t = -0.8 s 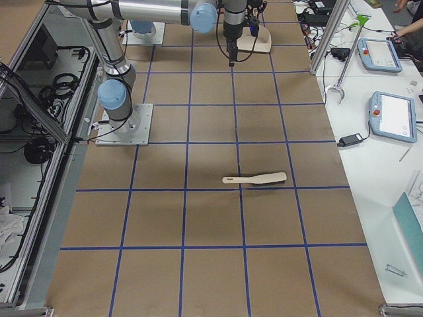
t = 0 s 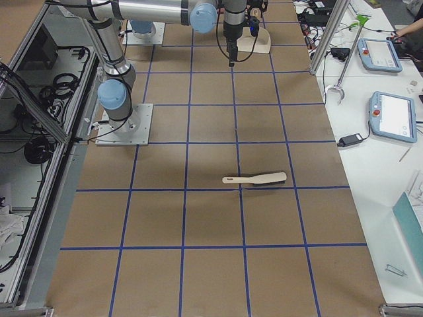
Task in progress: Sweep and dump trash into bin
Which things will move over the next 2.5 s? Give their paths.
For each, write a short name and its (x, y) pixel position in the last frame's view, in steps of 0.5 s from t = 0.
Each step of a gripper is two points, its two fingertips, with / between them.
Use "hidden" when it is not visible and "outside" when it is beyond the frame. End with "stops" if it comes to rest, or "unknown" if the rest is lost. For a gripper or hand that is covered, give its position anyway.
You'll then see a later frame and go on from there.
robot's left gripper: (260, 18)/(252, 18) (262, 4)/(248, 6) outside outside outside outside

